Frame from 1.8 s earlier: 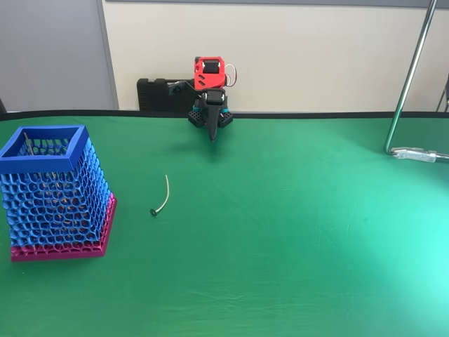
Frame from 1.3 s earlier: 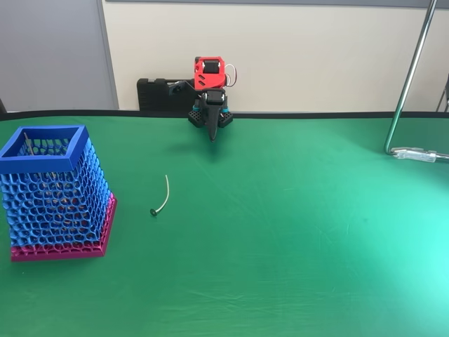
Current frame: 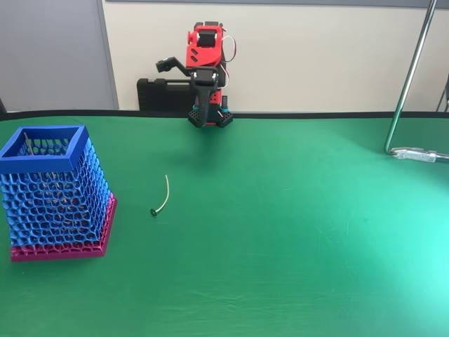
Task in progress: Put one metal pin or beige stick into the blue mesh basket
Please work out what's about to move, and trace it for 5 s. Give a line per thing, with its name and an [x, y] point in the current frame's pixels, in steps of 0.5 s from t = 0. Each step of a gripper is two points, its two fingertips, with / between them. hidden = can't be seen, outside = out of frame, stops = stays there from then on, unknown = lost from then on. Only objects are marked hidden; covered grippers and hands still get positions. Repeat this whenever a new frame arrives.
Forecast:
gripper: [206, 128]/[206, 128] [174, 140]/[174, 140] [156, 155]/[156, 155] [148, 165]/[148, 165] [152, 181]/[152, 181] [149, 189]/[148, 190] [156, 198]/[154, 200] [153, 203]/[151, 206] [149, 206]/[145, 208] [153, 208]/[150, 211] [155, 210]/[151, 212]

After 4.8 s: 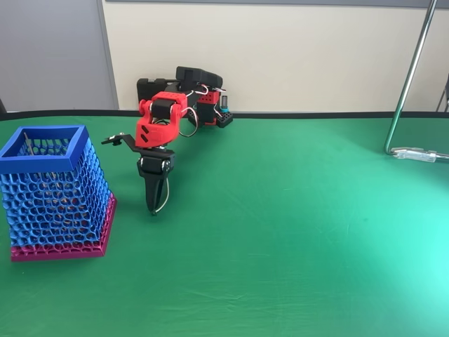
beige wick stick with round metal base: [163, 197] [159, 191] [154, 185] [148, 171] [130, 131] [88, 91] [55, 51] [43, 80] [44, 93] [55, 126] [64, 147]
gripper: [154, 209]/[150, 212] [155, 209]/[153, 211] [155, 209]/[155, 209] [140, 178]/[140, 178] [128, 126]/[128, 126] [87, 76]/[87, 76] [60, 12]/[60, 12] [44, 57]/[44, 57] [44, 64]/[44, 64] [47, 101]/[47, 100] [54, 126]/[54, 126]

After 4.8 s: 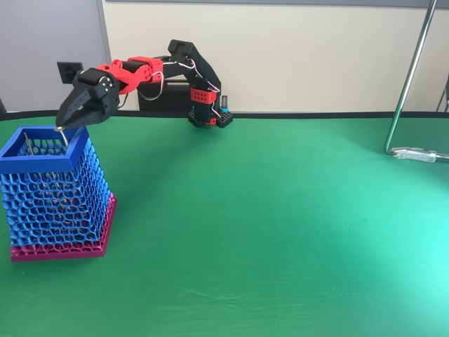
beige wick stick with round metal base: [65, 148] [64, 146] [56, 139] [55, 163] [59, 191] stops
gripper: [53, 126]/[53, 126] [52, 125]/[41, 101] [40, 107]/[18, 66] [36, 114]/[31, 72] [48, 50]/[68, 9] [111, 50]/[115, 44] [160, 79]/[160, 79] [186, 115]/[186, 115] [201, 135]/[201, 135] [206, 141]/[206, 141] [206, 142]/[206, 142]

